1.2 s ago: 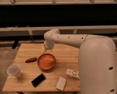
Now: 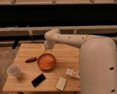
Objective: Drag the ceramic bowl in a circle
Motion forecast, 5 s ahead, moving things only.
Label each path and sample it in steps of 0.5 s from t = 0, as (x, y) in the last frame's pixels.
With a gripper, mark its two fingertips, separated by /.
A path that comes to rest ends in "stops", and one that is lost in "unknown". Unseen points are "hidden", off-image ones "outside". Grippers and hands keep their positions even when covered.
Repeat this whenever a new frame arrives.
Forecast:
orange ceramic bowl: (47, 62) (47, 62) (47, 62) (47, 62) (47, 62) (45, 63) (46, 61) (49, 59) (52, 57) (53, 58) (54, 58)
robot's right gripper: (42, 53)/(50, 50) (42, 54)/(51, 50) (46, 57)/(55, 54) (48, 60)/(56, 58) (48, 62)/(56, 60) (51, 60)/(53, 60) (54, 57)/(54, 57) (55, 55)/(56, 55) (60, 54)/(60, 54) (57, 55)/(63, 54) (57, 55)/(62, 54)

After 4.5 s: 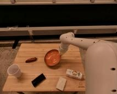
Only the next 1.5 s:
robot's right gripper: (57, 55)/(63, 54) (57, 55)/(62, 54) (53, 55)/(63, 53) (52, 55)/(65, 52)

